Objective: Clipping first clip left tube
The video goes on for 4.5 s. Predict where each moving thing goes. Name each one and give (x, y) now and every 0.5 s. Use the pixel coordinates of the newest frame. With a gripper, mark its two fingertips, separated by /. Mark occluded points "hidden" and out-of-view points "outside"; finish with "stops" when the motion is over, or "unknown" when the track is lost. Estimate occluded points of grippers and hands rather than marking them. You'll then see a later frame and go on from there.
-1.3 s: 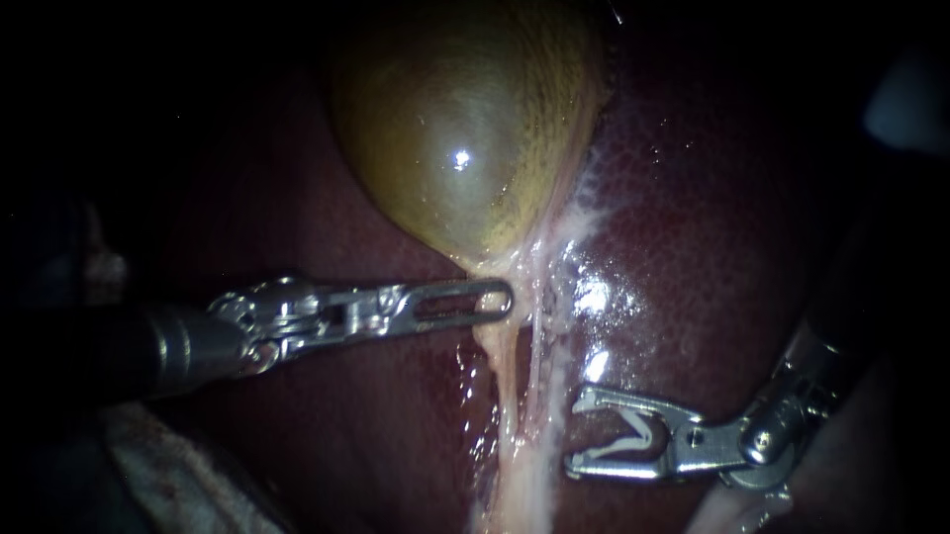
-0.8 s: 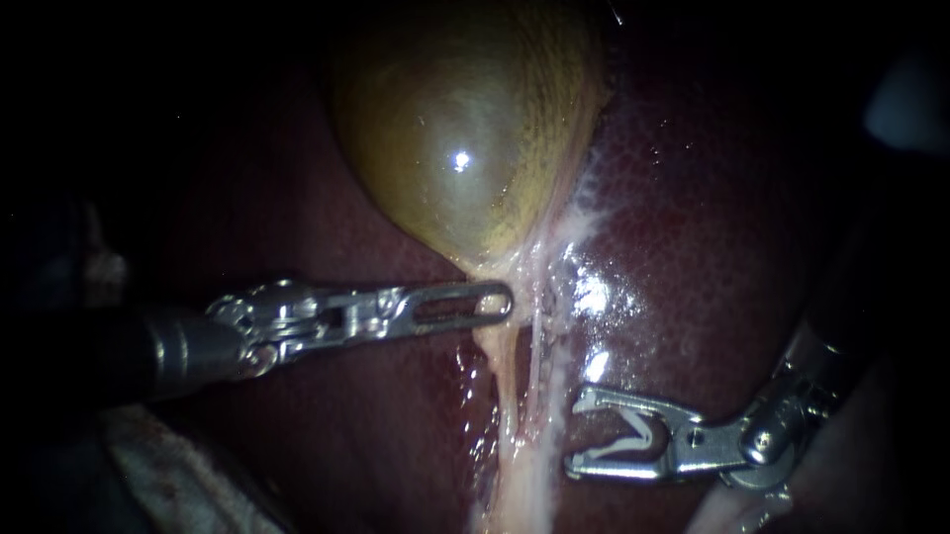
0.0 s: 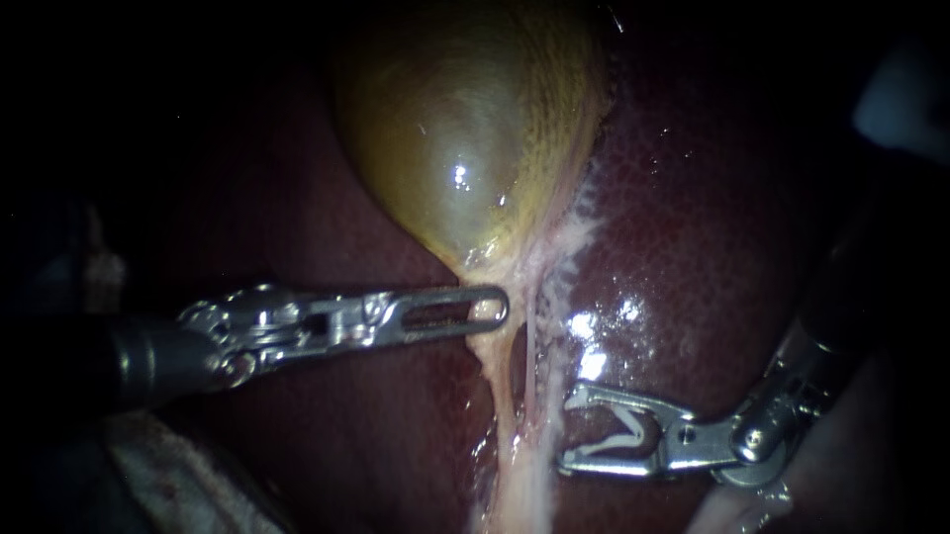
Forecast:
white surgical clip: (607, 426) (587, 421) (568, 417) (552, 414) (536, 417) (521, 422) (511, 433) (506, 448) stops
right gripper: (566, 393)/(558, 464) (550, 388)/(540, 456) (535, 382)/(522, 447) (521, 379)/(506, 441) (509, 383)/(491, 443) (495, 389)/(478, 448) (480, 404)/(469, 461) (472, 422)/(463, 478) (468, 425)/(462, 471) (470, 429)/(466, 450)

